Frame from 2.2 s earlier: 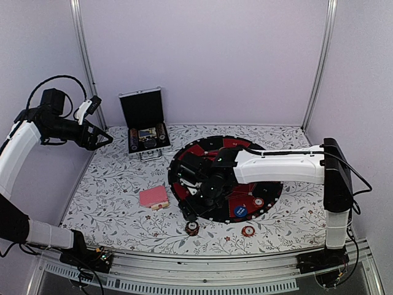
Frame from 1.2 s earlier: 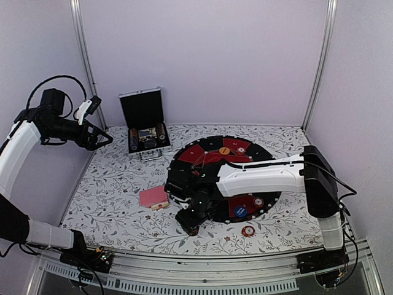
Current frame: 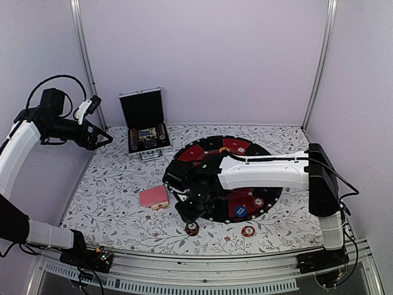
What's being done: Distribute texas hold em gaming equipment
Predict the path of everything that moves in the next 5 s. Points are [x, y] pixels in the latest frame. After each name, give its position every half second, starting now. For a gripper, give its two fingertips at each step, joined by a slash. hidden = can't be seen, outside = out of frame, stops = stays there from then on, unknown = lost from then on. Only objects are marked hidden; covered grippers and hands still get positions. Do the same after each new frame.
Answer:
robot's right gripper: [185, 219]/[194, 212] [194, 179]/[204, 175] [199, 183]/[208, 179] [201, 185]/[209, 181] [198, 185]/[210, 180] [196, 172]/[210, 167] [180, 222]/[197, 208] [184, 232]/[201, 219] [186, 234]/[199, 223] [187, 232]/[198, 224] [188, 229]/[197, 223]

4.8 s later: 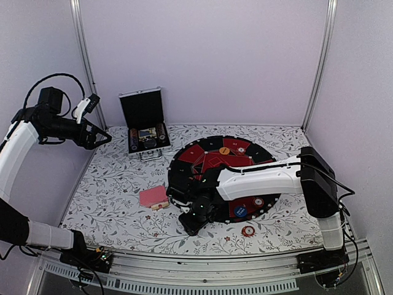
robot's left gripper: [99, 130]/[111, 139] [99, 131]/[111, 139] [99, 130]/[111, 139] [99, 131]/[111, 139] [99, 131]/[111, 139] [99, 131]/[111, 139] [99, 131]/[111, 139] [99, 132]/[111, 140] [99, 132]/[111, 140] [99, 132]/[110, 141] [99, 138]/[111, 148]
robot's right gripper: [188, 231]/[197, 224] [189, 226]/[197, 219] [219, 172]/[229, 169] [247, 148]/[255, 147] [250, 157]/[258, 157] [247, 156]/[257, 155] [244, 150]/[258, 149] [194, 193]/[213, 183] [186, 235]/[203, 221] [186, 236]/[199, 224] [188, 233]/[198, 225]

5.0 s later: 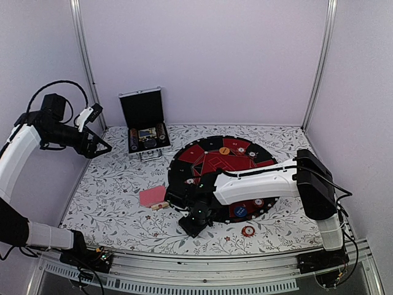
robot's left gripper: [100, 139]/[111, 149] [111, 159]/[122, 172] [119, 165]/[129, 180] [123, 169]/[133, 185] [124, 170]/[133, 186] [125, 170]/[134, 187] [125, 169]/[134, 186] [126, 169]/[135, 185] [137, 181]/[144, 198] [144, 190]/[147, 208] [146, 189]/[149, 208]
robot's right gripper: [189, 233]/[197, 225] [189, 229]/[196, 222] [221, 209]/[230, 204] [240, 199]/[249, 196] [241, 196]/[249, 193] [241, 201]/[254, 196] [233, 187]/[246, 182] [236, 192]/[243, 189] [237, 195]/[246, 191] [226, 170]/[242, 166] [217, 166]/[233, 166]

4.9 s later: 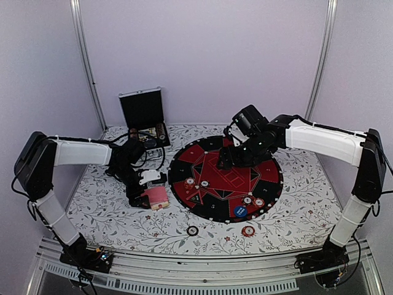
deck of red-backed playing cards: [153, 196] [153, 196] [153, 196] [154, 196] [154, 195] [155, 195] [155, 193] [156, 188] [158, 183] [159, 180] [160, 180]
robot's left gripper: [146, 189]/[149, 208] [146, 190]/[149, 209] [147, 190]/[150, 209] [148, 191]/[150, 209] [147, 193]/[149, 207] [147, 193]/[149, 206] [146, 191]/[148, 204] [147, 188]/[149, 201] [150, 180]/[152, 193] stops
robot's right gripper: [218, 167]/[234, 166] [214, 168]/[231, 168] [209, 177]/[223, 179] [200, 177]/[214, 182] [195, 183]/[208, 188] [190, 185]/[202, 191] [186, 186]/[198, 193] [181, 184]/[192, 191] [172, 177]/[180, 187] [164, 176]/[171, 187] [159, 174]/[163, 183]

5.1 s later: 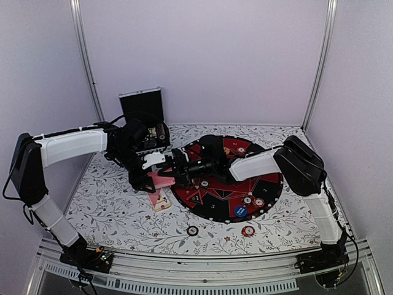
robot's left gripper: [152, 178]/[154, 191] [154, 174]/[156, 194] [159, 170]/[160, 191] [160, 168]/[160, 189] [159, 174]/[159, 189] [159, 175]/[159, 189] [159, 175]/[159, 189] [161, 173]/[161, 194] [162, 175]/[161, 193] [161, 178]/[160, 193] [160, 179]/[159, 193]
robot's right gripper: [159, 175]/[162, 182] [159, 178]/[161, 180] [159, 176]/[160, 179] [157, 178]/[157, 181] [157, 177]/[158, 180] [156, 177]/[158, 183] [156, 179]/[157, 182] [157, 182]/[158, 184] stops

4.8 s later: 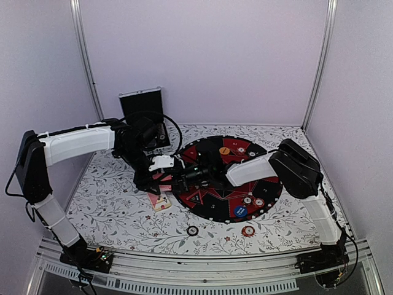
robot's left gripper: [160, 179]/[159, 194] [160, 175]/[160, 190] [160, 171]/[160, 187] [162, 168]/[160, 190] [162, 172]/[160, 195] stops
robot's right gripper: [157, 183]/[160, 188] [157, 180]/[159, 184] [157, 177]/[158, 180] [158, 180]/[159, 182] [158, 180]/[159, 183] [158, 180]/[159, 183] [158, 180]/[161, 186] [157, 177]/[162, 186] [158, 176]/[162, 183] [160, 173]/[165, 180] [159, 171]/[166, 182]

